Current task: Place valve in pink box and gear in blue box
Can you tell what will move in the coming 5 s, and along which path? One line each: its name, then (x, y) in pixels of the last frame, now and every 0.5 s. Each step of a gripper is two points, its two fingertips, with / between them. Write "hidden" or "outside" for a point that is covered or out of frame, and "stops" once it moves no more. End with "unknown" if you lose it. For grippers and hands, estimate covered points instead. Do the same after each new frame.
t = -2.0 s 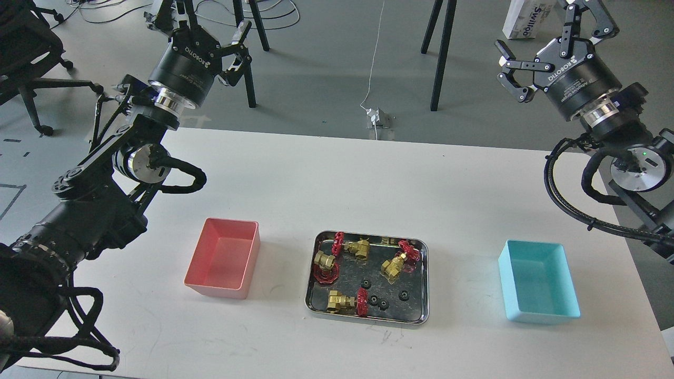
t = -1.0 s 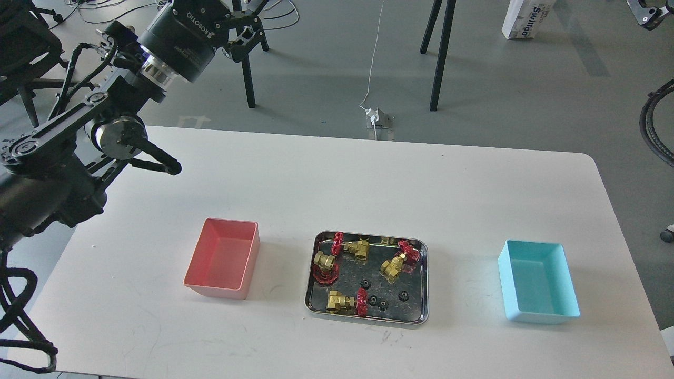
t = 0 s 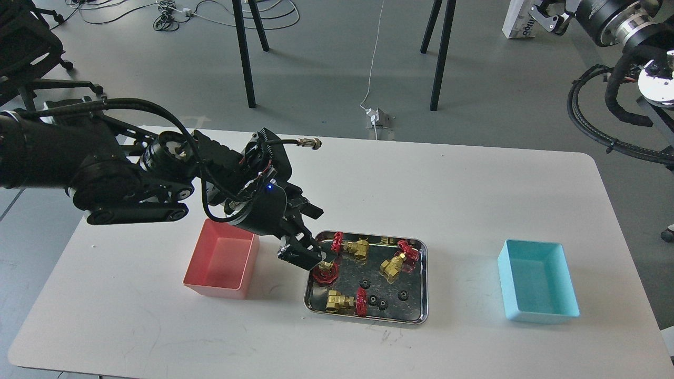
brass valve with red handwheel: (325, 268) (325, 268) (325, 268) (325, 268) (325, 268) (326, 268) (327, 267) (324, 262) (306, 237) (275, 219) (253, 231)
robot's left gripper: (329, 253)/(314, 215) (334, 270)/(319, 235) (332, 270)/(318, 239) (336, 270)/(324, 244) (333, 275)/(323, 252) (333, 271)/(327, 254) (333, 265)/(328, 253) (331, 258)/(326, 246) (319, 237)/(313, 225) (270, 207)/(263, 197) (237, 220)/(230, 209)
robot's right gripper: outside outside outside outside/(532, 4) outside/(532, 6) outside/(531, 12) outside/(532, 12) outside/(532, 12) outside/(530, 7) outside outside

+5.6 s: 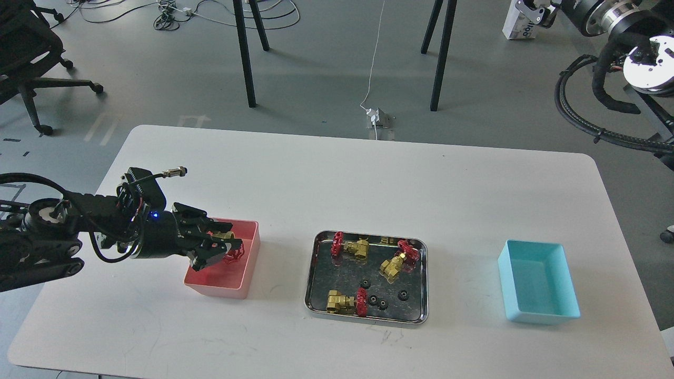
brass valve with red handwheel: (227, 245) (229, 251) (227, 256) (225, 271) stops
robot's left gripper: (235, 243)/(228, 233) (231, 247)/(224, 237) (232, 255)/(222, 239) (232, 254)/(219, 236) (270, 112)/(253, 118) outside outside/(265, 12) outside/(264, 22) outside/(265, 30) outside/(265, 38) (225, 6)/(267, 45)
robot's right gripper: outside outside outside outside outside (442, 31)/(453, 73) (410, 253)/(433, 233) (406, 300)/(420, 277) (393, 299)/(405, 280) (394, 300)/(406, 283) (395, 301)/(407, 285)

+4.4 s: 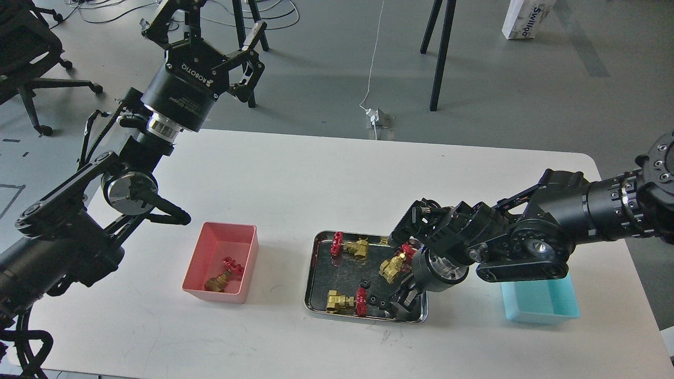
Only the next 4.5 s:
small black gear: hidden hidden hidden hidden hidden hidden (533, 239) (538, 256) hidden hidden
robot's left gripper: outside/(265, 37) (224, 6)/(266, 45) (226, 8)/(267, 46) (226, 16)/(267, 53) (226, 17)/(267, 54) (230, 18)/(271, 55) (235, 22)/(275, 59) (240, 26)/(280, 63) (214, 30)/(256, 70) unknown
robot's right gripper: (394, 301)/(406, 283) (395, 301)/(406, 285) (394, 297)/(406, 281) (395, 302)/(405, 288) (398, 298)/(402, 292) (400, 255)/(405, 251) (521, 236)/(528, 233) (519, 263)/(541, 253) (483, 141)/(520, 146) unknown

